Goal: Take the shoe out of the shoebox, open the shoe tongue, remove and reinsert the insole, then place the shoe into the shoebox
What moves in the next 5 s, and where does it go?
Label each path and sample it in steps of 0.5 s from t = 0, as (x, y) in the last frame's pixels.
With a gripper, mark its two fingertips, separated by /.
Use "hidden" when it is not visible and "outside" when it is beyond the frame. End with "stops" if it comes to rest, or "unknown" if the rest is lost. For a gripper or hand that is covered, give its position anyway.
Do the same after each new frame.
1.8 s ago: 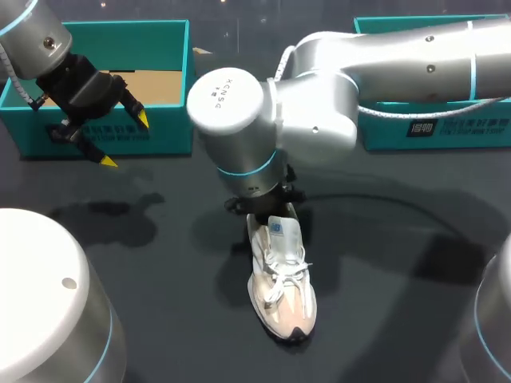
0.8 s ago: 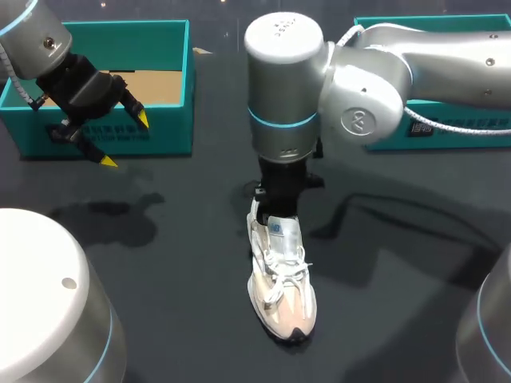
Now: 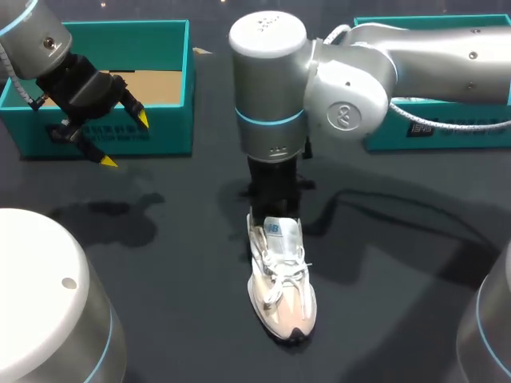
robot's right gripper: (266, 232)/(284, 229) (252, 233)/(292, 226) (253, 234)/(296, 227) (253, 236)/(297, 229) (253, 234)/(297, 228) (256, 233)/(296, 229) (262, 234)/(297, 230) (268, 240)/(296, 236) (279, 245)/(295, 243) (278, 243)/(283, 242) (275, 237)/(285, 235)

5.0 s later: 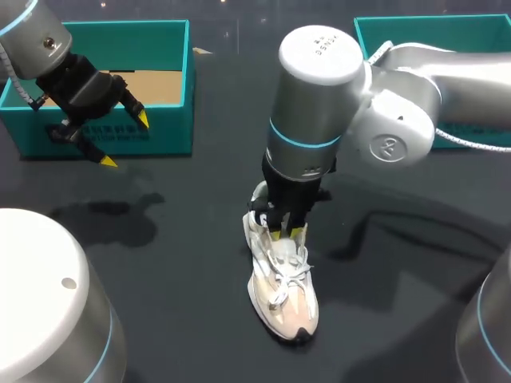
robot's right gripper: (275, 237)/(285, 235) (272, 238)/(286, 235) (273, 236)/(286, 233) (273, 221)/(288, 213) (270, 229)/(290, 200) (275, 224)/(280, 184) (260, 211)/(262, 173) (260, 207)/(261, 170) (261, 209)/(259, 172) (264, 207)/(259, 175) (266, 207)/(262, 180)

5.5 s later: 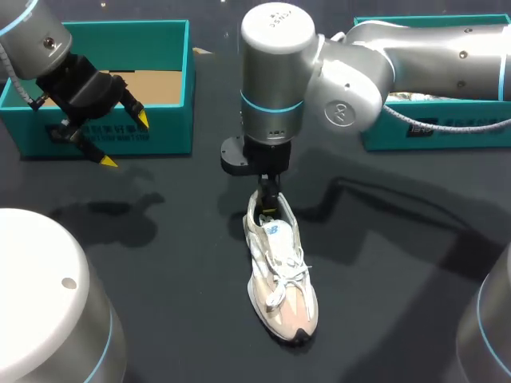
white and peach sneaker: (280, 265) (284, 264) (286, 263) (292, 252) (308, 230) (325, 208) (350, 185) (372, 152) (397, 116) (417, 84) (435, 51)
robot's right gripper: (267, 212)/(263, 189) (266, 211)/(263, 195) (264, 208)/(263, 202) (273, 190)/(272, 183) (280, 180)/(279, 174) (304, 142)/(303, 135) (315, 135)/(314, 128) (359, 74)/(357, 67) (367, 70)/(366, 63) (400, 20)/(399, 14) (405, 11)/(403, 6)

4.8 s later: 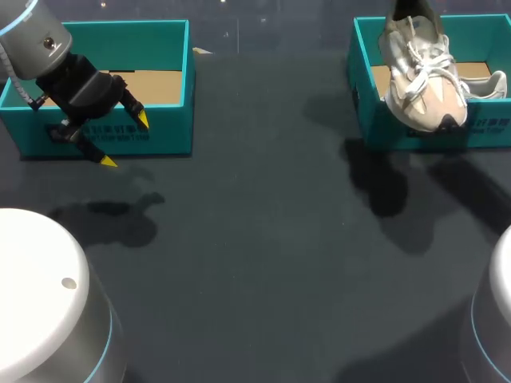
white and peach sneaker: (422, 61) (454, 34) (461, 18) (477, 10) (482, 4) (473, 4) (461, 9) (449, 14) (442, 20) (443, 15) (444, 11)
robot's right gripper: (402, 17)/(401, 11) outside outside outside outside outside outside outside outside outside (509, 2)/outside

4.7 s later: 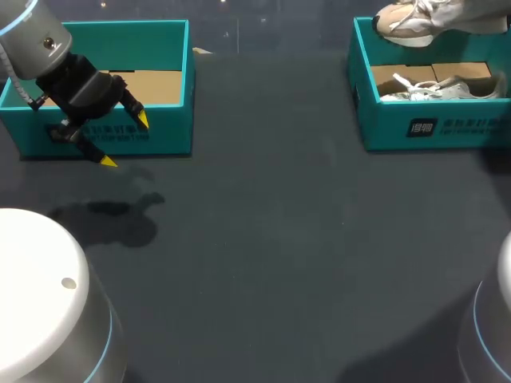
white and peach sneaker: (446, 10) (442, 12) (445, 18) (446, 24) (444, 30) (442, 36) (439, 40) (436, 43) (434, 49) (434, 57) (432, 60)
robot's right gripper: (509, 0)/outside (509, 3)/outside (509, 10)/outside outside (509, 19)/outside (504, 26)/outside (500, 32)/(507, 30) (495, 35)/(502, 33) (490, 41)/(497, 39) (489, 49)/(496, 48) (486, 53)/(493, 51)

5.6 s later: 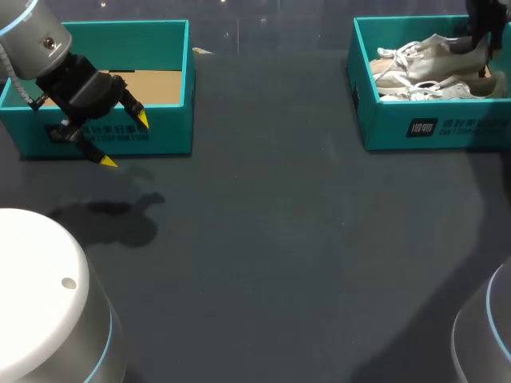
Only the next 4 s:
robot's left gripper: (142, 130)/(115, 164) (142, 130)/(115, 164) (142, 130)/(115, 164) (142, 130)/(115, 164) (142, 130)/(115, 164) (142, 130)/(115, 164) (135, 117)/(110, 153) (107, 96)/(97, 132) (62, 76)/(72, 104)
robot's right gripper: (483, 60)/(489, 59) (480, 65)/(487, 64) (479, 69)/(485, 68) (476, 71)/(485, 69) (467, 68)/(488, 65) (460, 56)/(496, 51) (462, 41)/(500, 35) (462, 32)/(503, 25) (462, 34)/(505, 28)

